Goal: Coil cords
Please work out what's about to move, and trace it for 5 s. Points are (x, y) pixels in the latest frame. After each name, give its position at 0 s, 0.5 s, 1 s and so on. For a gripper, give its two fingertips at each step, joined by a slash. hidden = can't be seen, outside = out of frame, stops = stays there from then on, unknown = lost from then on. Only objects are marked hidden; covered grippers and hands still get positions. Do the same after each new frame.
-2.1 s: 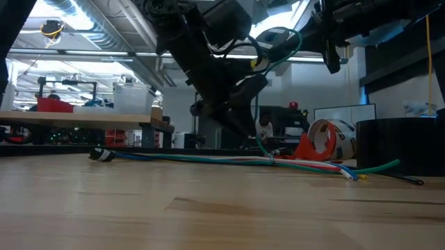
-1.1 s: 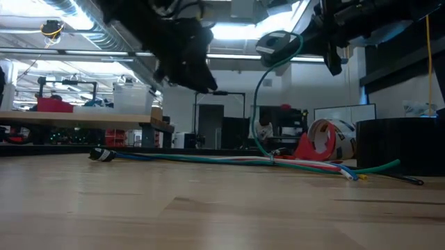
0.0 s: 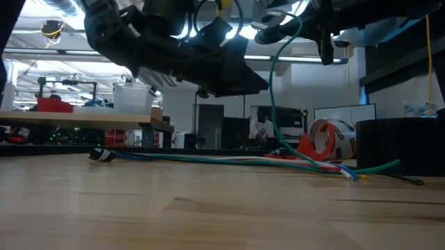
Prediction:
black cord spool: (271, 28) (271, 28) (270, 28) (271, 29) (271, 34) (273, 42) (275, 50) (278, 57) (281, 64) (284, 71) (274, 58)
green cord: (277, 90) (277, 90) (277, 90) (275, 91) (267, 93) (250, 90) (242, 90) (247, 93) (250, 88) (253, 79) (268, 81)
robot's left gripper: (259, 92)/(267, 89) (260, 92)/(268, 87) (266, 85)/(274, 79) (271, 96)/(277, 92) (262, 96)/(263, 96) (229, 80)/(229, 80) (232, 95)/(232, 95) (232, 92)/(232, 92) (247, 76)/(247, 76) (249, 75)/(249, 75) (267, 71)/(267, 71)
robot's right gripper: (280, 32)/(280, 32) (280, 32)/(280, 33) (280, 31)/(280, 32) (280, 31)/(280, 32) (281, 36)/(281, 36) (282, 43)/(282, 43) (285, 49)/(285, 50) (287, 54)/(287, 54) (292, 69)/(292, 69) (293, 71)/(294, 71) (282, 59)/(282, 59)

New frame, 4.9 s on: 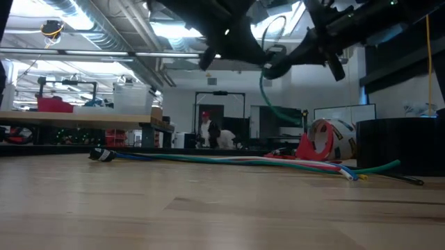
black cord spool: (276, 62) (266, 40) (260, 33) (260, 36) (264, 44) (276, 70) (295, 98) (310, 112) (303, 112) (290, 109) (275, 102)
green cord: (268, 76) (268, 99) (266, 94) (259, 101) (224, 117) (215, 126) (224, 133) (244, 128) (260, 115) (274, 99) (278, 95)
robot's left gripper: (265, 63)/(265, 63) (268, 88)/(268, 88) (262, 95)/(262, 95) (251, 105)/(251, 105) (207, 123)/(207, 123) (202, 128)/(202, 128) (209, 130)/(209, 130) (229, 119)/(229, 119) (249, 97)/(249, 97) (264, 77)/(264, 77) (269, 73)/(269, 73)
robot's right gripper: (285, 63)/(285, 63) (276, 43)/(276, 43) (274, 36)/(274, 36) (273, 32)/(273, 32) (275, 43)/(275, 44) (286, 71)/(286, 71) (303, 97)/(304, 97) (320, 112)/(320, 112) (320, 112)/(320, 112) (308, 110)/(308, 111) (277, 89)/(277, 89)

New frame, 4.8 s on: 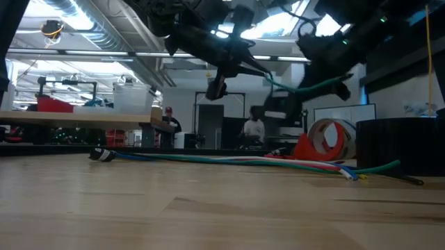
black cord spool: (282, 108) (265, 93) (248, 79) (248, 75) (249, 73) (248, 71) (247, 69) (245, 61) (246, 56) (249, 61) (256, 72)
green cord: (283, 90) (269, 103) (256, 116) (245, 114) (233, 112) (228, 111) (228, 111) (226, 107) (224, 104) (220, 105) (218, 107)
robot's left gripper: (267, 75)/(267, 75) (272, 71)/(272, 71) (257, 98)/(257, 98) (245, 104)/(246, 104) (234, 98)/(235, 98) (233, 102)/(234, 102) (225, 108)/(230, 110) (214, 118)/(220, 120) (208, 126)/(212, 127) (206, 123)/(206, 123) (202, 121)/(202, 121)
robot's right gripper: (291, 103)/(292, 103) (268, 90)/(268, 90) (259, 77)/(259, 77) (259, 72)/(260, 72) (260, 70)/(260, 70) (260, 69)/(260, 69) (259, 67)/(259, 68) (256, 60)/(256, 61) (257, 54)/(257, 54) (259, 59)/(260, 59) (267, 71)/(267, 71)

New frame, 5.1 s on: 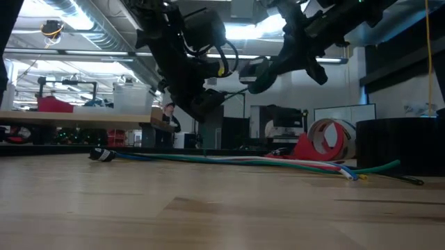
black cord spool: (257, 75) (266, 100) (269, 106) (272, 112) (273, 114) (274, 115) (268, 108) (258, 96) (248, 84) stops
green cord: (218, 108) (229, 109) (229, 113) (229, 117) (239, 110) (250, 101) (253, 94) (250, 88) (247, 82) (249, 93) (250, 96)
robot's left gripper: (201, 122)/(201, 122) (216, 116)/(216, 116) (212, 124)/(212, 124) (217, 119)/(217, 119) (205, 121)/(205, 121) (229, 97)/(229, 97) (254, 74)/(254, 74) (260, 72)/(260, 72) (262, 74)/(262, 74) (253, 95)/(253, 95) (250, 92)/(250, 92)
robot's right gripper: (269, 73)/(269, 74) (278, 98)/(278, 98) (276, 106)/(277, 106) (282, 109)/(283, 110) (279, 108)/(279, 108) (284, 112)/(285, 112) (278, 106)/(278, 106) (265, 93)/(265, 93) (256, 80)/(256, 80) stops

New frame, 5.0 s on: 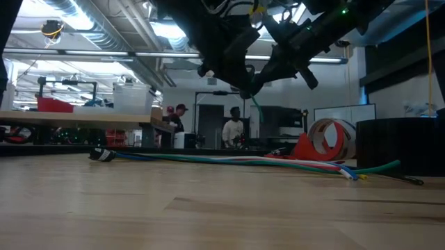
black cord spool: (245, 81) (245, 78) (244, 77) (244, 77) (244, 77) (244, 77) (250, 72) (286, 63) (324, 76) (307, 66) (289, 62)
green cord: (250, 96) (249, 94) (252, 92) (243, 90) (238, 87) (248, 83) (271, 86) (323, 76) (365, 75) (351, 72) (334, 73)
robot's left gripper: (250, 92)/(250, 92) (249, 99)/(251, 99) (249, 104)/(252, 103) (244, 113)/(244, 113) (219, 124)/(219, 124) (151, 125)/(151, 125) (136, 130)/(136, 130) (124, 69)/(124, 69) (107, 79)/(108, 78) (158, 55)/(158, 54) (212, 61)/(212, 61)
robot's right gripper: (258, 82)/(259, 82) (256, 77)/(256, 77) (256, 76)/(256, 76) (256, 76)/(256, 76) (256, 76)/(256, 76) (256, 76)/(256, 77) (258, 74)/(258, 74) (295, 60)/(295, 60) (332, 71)/(333, 72) (317, 64)/(317, 65) (293, 72)/(293, 73)

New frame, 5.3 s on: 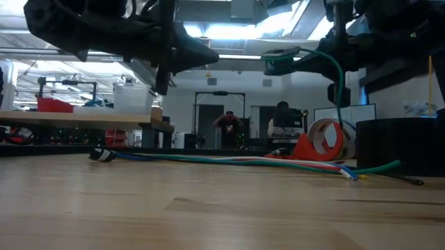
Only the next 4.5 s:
black cord spool: (281, 61) (280, 61) (280, 61) (273, 58) (271, 56) (271, 56) (271, 55) (272, 54) stops
green cord: (325, 74) (323, 74) (323, 74) (311, 70) (309, 67) (310, 67) (310, 67) (310, 65) (311, 63) (311, 61)
robot's left gripper: (218, 59)/(219, 59) (219, 63)/(219, 63) (225, 76)/(232, 63) (254, 72)/(261, 62) (295, 86)/(305, 80) (308, 80)/(319, 74) (312, 81)/(323, 75) (310, 78)/(321, 72) (323, 85)/(334, 80) (320, 89)/(328, 86)
robot's right gripper: (292, 69)/(292, 69) (291, 68)/(291, 68) (290, 69)/(290, 69) (286, 61)/(286, 61) (286, 60)/(286, 61) (286, 59)/(286, 60) (286, 58)/(286, 59) (285, 50)/(285, 50) stops

